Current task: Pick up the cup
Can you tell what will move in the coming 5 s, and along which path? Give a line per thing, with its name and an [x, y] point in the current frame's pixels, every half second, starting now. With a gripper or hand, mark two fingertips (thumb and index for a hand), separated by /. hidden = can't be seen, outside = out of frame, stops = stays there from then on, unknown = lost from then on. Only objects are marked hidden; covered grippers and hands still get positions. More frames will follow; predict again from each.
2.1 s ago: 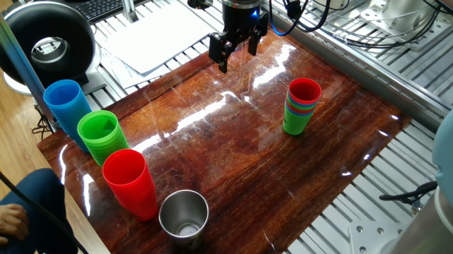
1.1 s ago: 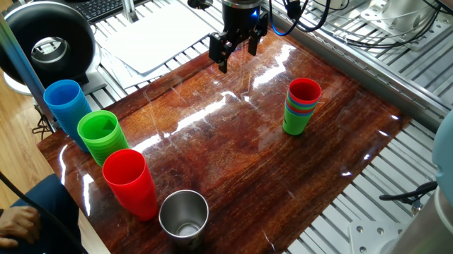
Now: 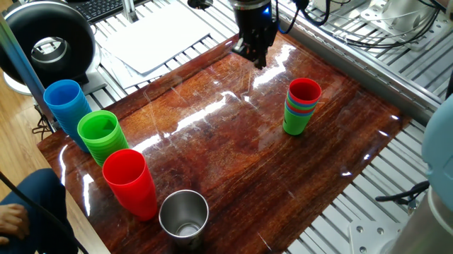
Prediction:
small red cup: [302, 99] [302, 99] [302, 99] [302, 99] [299, 100] [283, 95] [238, 77] [231, 75] stops
stack of multicolored cups: [299, 112] [299, 112] [299, 112] [299, 112] [297, 113] [282, 108] [236, 91] [230, 88] stops
hand on the left: [22, 207]/[28, 219] [21, 207]/[28, 219] [34, 219]/[43, 227] [57, 247]/[73, 248] outside outside outside outside outside outside outside
hand on the right: outside outside outside [227, 176]/[247, 172] [265, 132]/[279, 136] [281, 92]/[290, 101] [238, 71]/[246, 77] [225, 103]/[234, 108] [202, 197]/[215, 194] outside outside
gripper: [260, 62]/[260, 62] [268, 53]/[268, 53] [290, 51]/[290, 51] [295, 54]/[296, 53] [288, 46]/[288, 45] [284, 54]/[285, 53] [282, 56]/[282, 56] [268, 49]/[272, 43] [234, 45]/[240, 34] [222, 48]/[226, 37] [220, 48]/[223, 37]

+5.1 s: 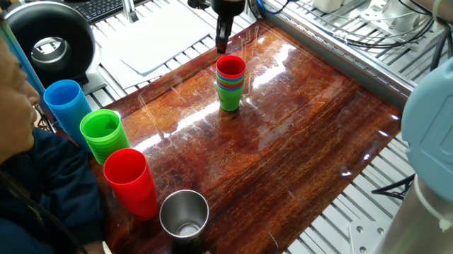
gripper: [220, 49]/[223, 38] [223, 53]/[225, 42] [227, 55]/[228, 45] [226, 57]/[227, 48] [224, 59]/[225, 50] [223, 60]/[224, 53] [225, 58]/[225, 58] stops

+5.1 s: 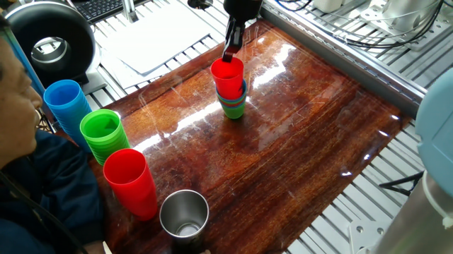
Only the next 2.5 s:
small red cup: [229, 78] [233, 73] [234, 66] [232, 60] [219, 61] [202, 63]
gripper: [225, 57]/[225, 57] [227, 52]/[227, 52] [227, 45]/[227, 45] [225, 39]/[225, 38] [216, 37]/[216, 36] [201, 37]/[202, 37]

